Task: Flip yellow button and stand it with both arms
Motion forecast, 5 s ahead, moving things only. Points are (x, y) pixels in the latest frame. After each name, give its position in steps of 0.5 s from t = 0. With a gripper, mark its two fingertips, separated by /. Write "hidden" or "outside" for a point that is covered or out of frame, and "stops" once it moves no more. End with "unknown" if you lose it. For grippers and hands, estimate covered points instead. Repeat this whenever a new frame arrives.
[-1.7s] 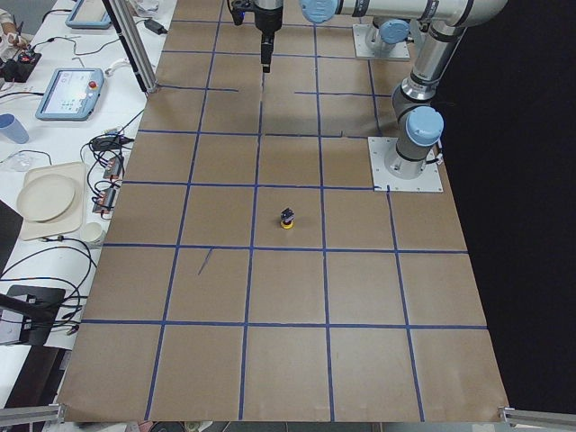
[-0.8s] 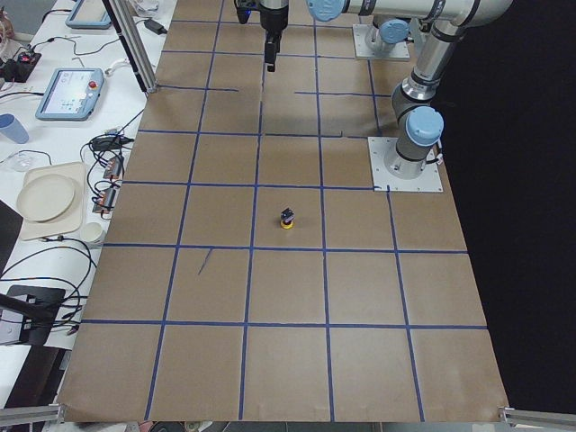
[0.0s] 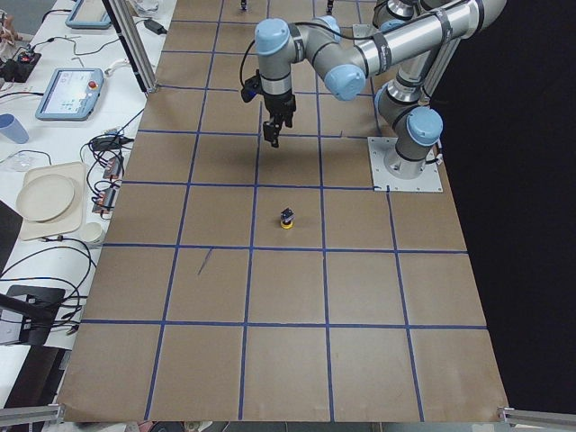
robot's left gripper: (277, 147)/(289, 129) (273, 202)/(288, 183) (276, 217)/(293, 198) (278, 220)/(296, 203) (283, 226)/(301, 209) (283, 224)/(299, 209) (283, 224)/(298, 209) (284, 223)/(296, 211) (286, 220)/(294, 212) (285, 192)/(292, 185) (277, 129)/(282, 119)

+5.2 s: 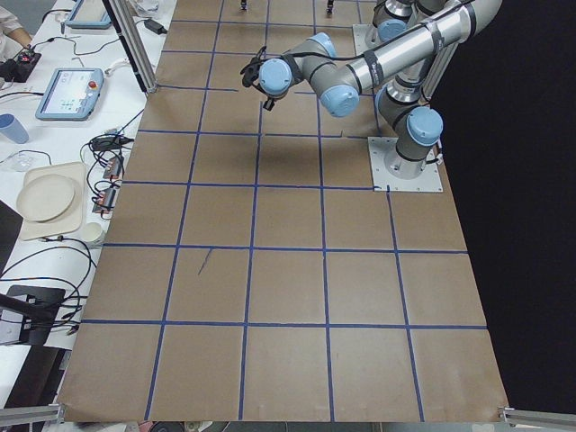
robot's left gripper: (275, 103)/(280, 93) (271, 44)/(275, 32) (272, 6)/outside outside outside stops

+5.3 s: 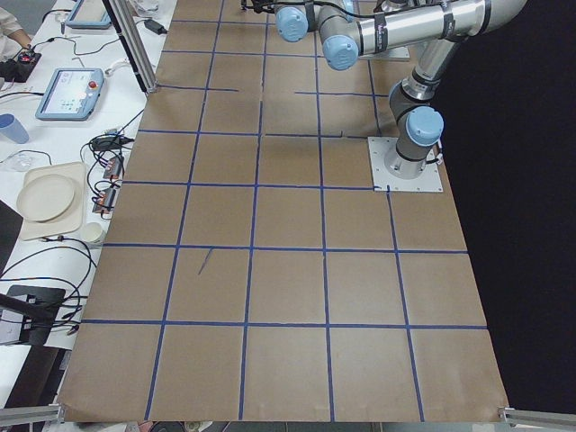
robot's left gripper: outside outside (286, 21)/outside (289, 54)/(289, 28) (280, 66)/(284, 48) (263, 63)/(269, 47) (268, 76)/(273, 57) (268, 77)/(272, 59) (267, 74)/(272, 57) stops
robot's right gripper: outside outside outside outside outside outside outside outside outside outside (292, 4)/(284, 2)

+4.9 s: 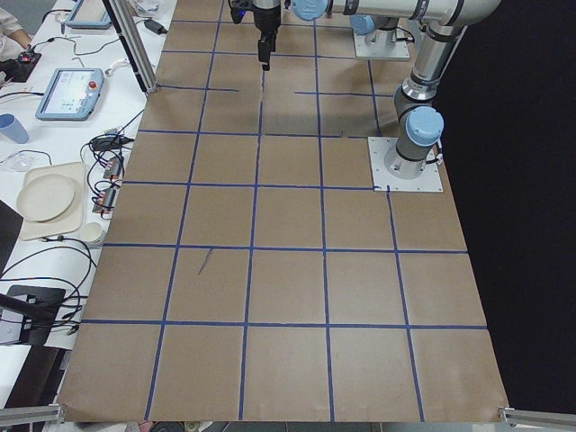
robot's right gripper: (292, 3)/(285, 1) (291, 4)/(284, 3) (294, 4)/(286, 3) (297, 4)/(285, 2) outside outside outside outside outside outside outside

